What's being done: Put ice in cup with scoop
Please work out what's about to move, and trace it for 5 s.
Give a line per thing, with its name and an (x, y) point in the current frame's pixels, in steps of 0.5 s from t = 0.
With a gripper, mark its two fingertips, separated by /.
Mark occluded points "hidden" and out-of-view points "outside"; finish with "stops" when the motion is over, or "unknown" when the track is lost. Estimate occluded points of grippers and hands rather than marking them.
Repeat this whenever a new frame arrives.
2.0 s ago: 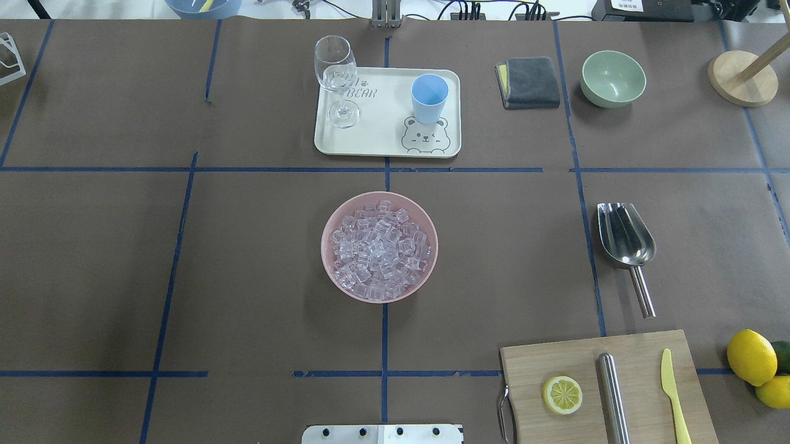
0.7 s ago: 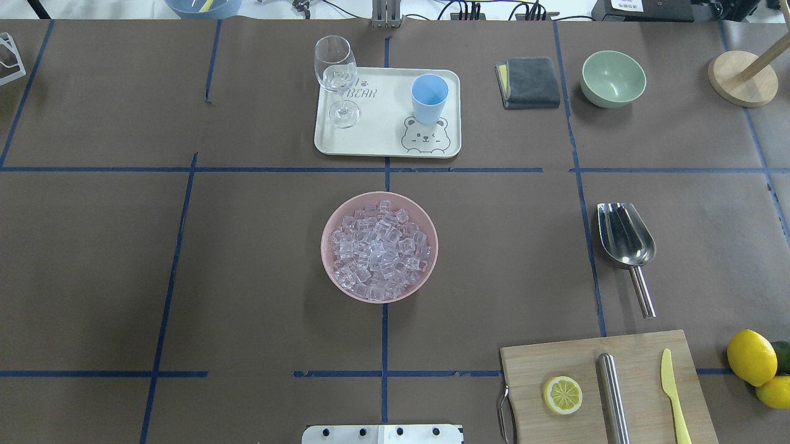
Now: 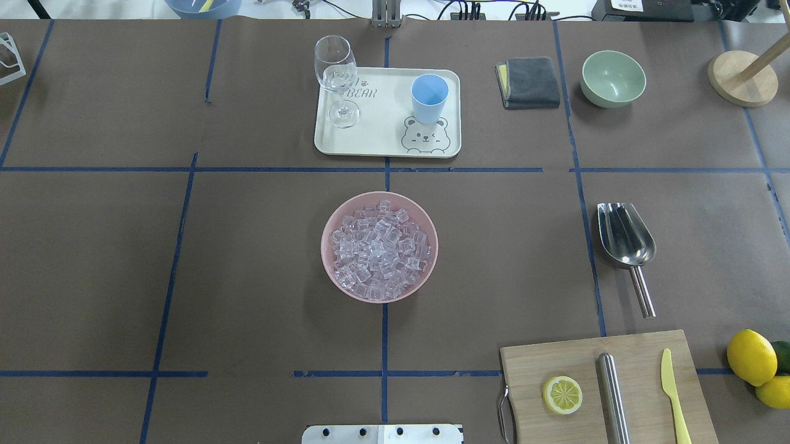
robot's left gripper: outside outside (93, 104)/(97, 144) (246, 144)/(252, 187) (304, 205)/(306, 250) (310, 229)/(308, 273) (319, 236)/(317, 280) (324, 238)/(321, 282) (325, 236)/(323, 281) stops
robot's right gripper: outside outside outside outside outside outside outside outside (742, 186)/outside (661, 222)/(710, 219) (628, 276)/(676, 273)

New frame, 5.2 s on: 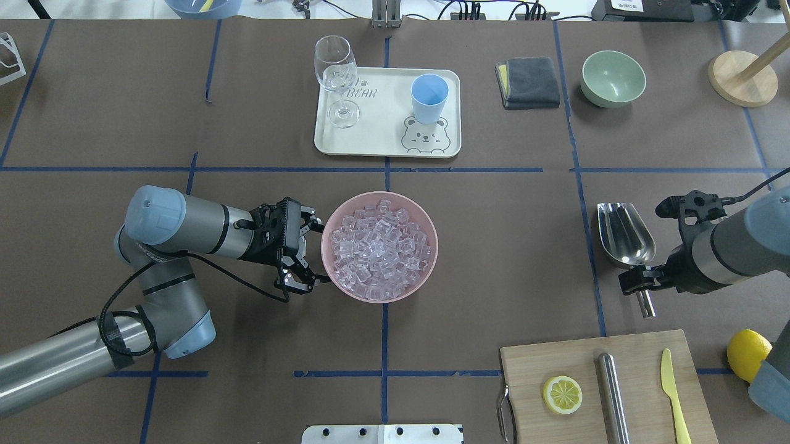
metal scoop: (628, 247) (628, 247) (628, 246) (628, 235) (614, 218) (590, 216) (565, 214) (528, 223) (481, 242) (434, 260) hidden
robot's right gripper: (624, 291)/(673, 288) (616, 304)/(660, 303) (624, 305)/(646, 304) (630, 294)/(640, 293) (624, 280)/(634, 278) (623, 272)/(630, 265) (616, 266)/(622, 257) (573, 270)/(579, 260) (539, 286)/(546, 274) (510, 291)/(517, 278) (481, 299)/(488, 286)

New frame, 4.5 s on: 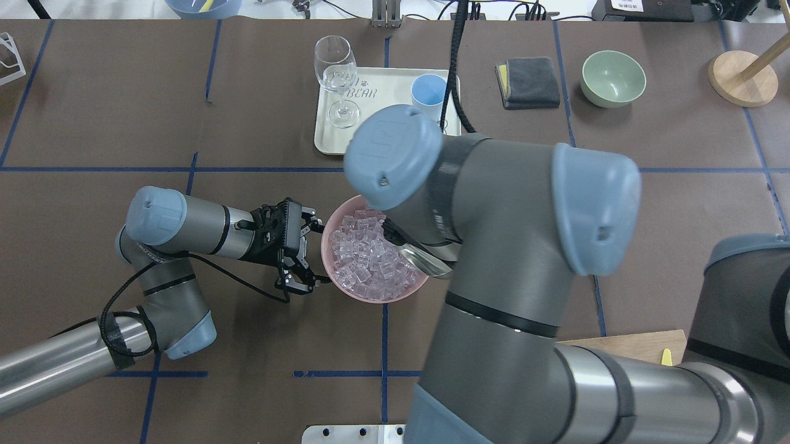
metal scoop: (434, 260) hidden hidden hidden hidden hidden hidden (394, 260) (395, 260) (398, 258) (403, 252)
robot's right gripper: (510, 291)/(517, 278) (481, 299)/(488, 286) (487, 315)/(493, 302) (482, 313)/(488, 300) (464, 304)/(470, 292) (456, 301)/(462, 289) (454, 299)/(460, 288) (461, 300)/(467, 289) (462, 302)/(468, 292) (471, 305)/(477, 294) (472, 301)/(478, 291)

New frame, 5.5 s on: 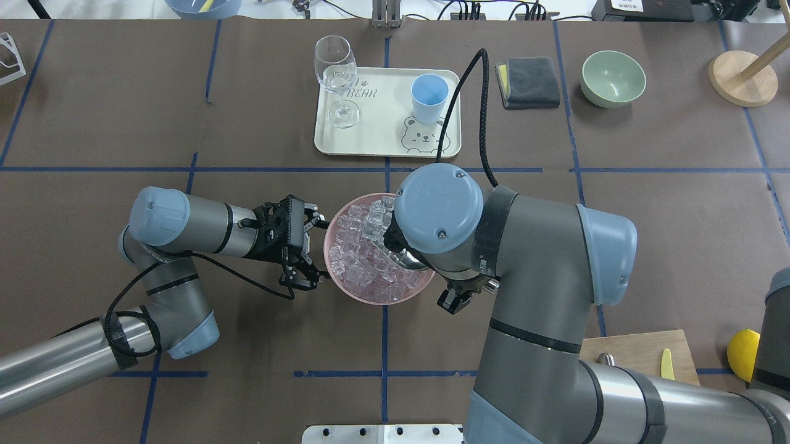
metal scoop: (411, 243) (426, 204) (444, 174) (461, 144) (479, 114) (479, 98) (474, 86) hidden hidden hidden hidden
robot's right gripper: (475, 289)/(482, 279) (486, 260)/(494, 250) (512, 217)/(521, 208) (534, 179)/(543, 171) (528, 161)/(536, 153) (529, 158)/(537, 151) (526, 142)/(534, 134) (528, 139)/(536, 131) (532, 130)/(539, 122) (532, 125)/(539, 116) (531, 124)/(538, 115)

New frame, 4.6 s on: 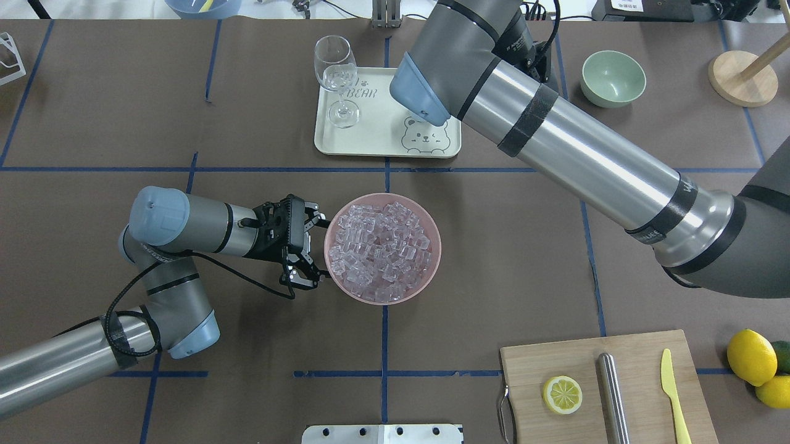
metal scoop: hidden hidden hidden hidden (577, 81) (642, 139) (671, 200) (658, 230) (640, 247) (635, 253) (632, 249)
robot's right gripper: (532, 125)/(539, 116) (530, 122)/(537, 114) (525, 107)/(534, 99) (540, 102)/(551, 96) (594, 147)/(608, 145) (650, 214)/(664, 213) (680, 268)/(692, 268) (653, 297)/(664, 297) (638, 313)/(649, 312) (633, 314)/(653, 313) (597, 278)/(643, 275)

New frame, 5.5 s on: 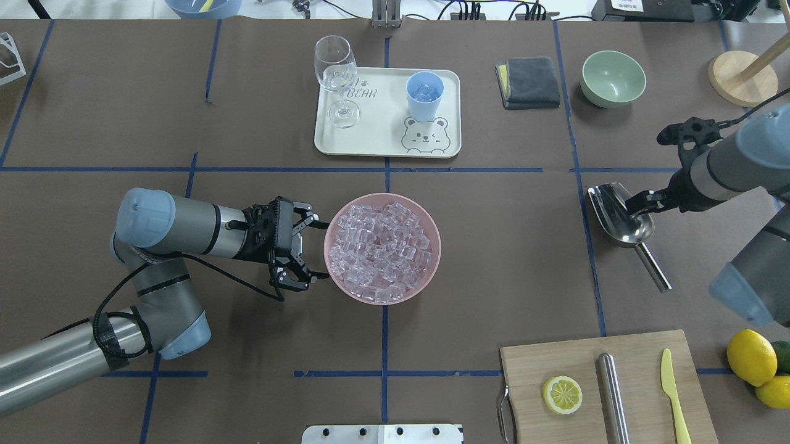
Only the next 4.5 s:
robot's left gripper: (327, 230)/(326, 276) (327, 230)/(326, 275) (326, 226)/(325, 271) (297, 185)/(303, 229) (215, 122)/(232, 163) (35, 48)/(67, 85) outside outside outside outside
robot's right gripper: (629, 216)/(674, 210) (680, 179)/(727, 176) outside outside outside outside outside outside stops

